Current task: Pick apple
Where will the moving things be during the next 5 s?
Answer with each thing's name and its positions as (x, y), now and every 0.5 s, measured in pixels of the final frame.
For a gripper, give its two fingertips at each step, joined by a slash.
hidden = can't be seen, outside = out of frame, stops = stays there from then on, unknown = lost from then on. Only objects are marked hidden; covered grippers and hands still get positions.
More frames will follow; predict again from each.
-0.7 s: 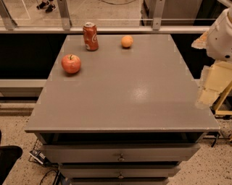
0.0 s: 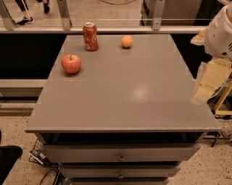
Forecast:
robot gripper: (195, 102)/(192, 42) (164, 90)/(170, 36) (138, 81)/(149, 33) (113, 74)/(128, 32) (100, 71)/(116, 32) (89, 70)/(106, 33) (76, 70)/(94, 37) (68, 73)/(86, 41) (63, 76)/(80, 46) (60, 76)/(74, 51) (59, 71)/(67, 55)

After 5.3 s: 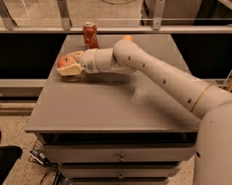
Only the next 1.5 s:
red apple: (67, 65) (65, 65) (61, 57) (56, 48)
robot gripper: (59, 71)/(67, 56) (57, 71)/(66, 55) (53, 64)/(61, 46) (49, 57)/(55, 38)

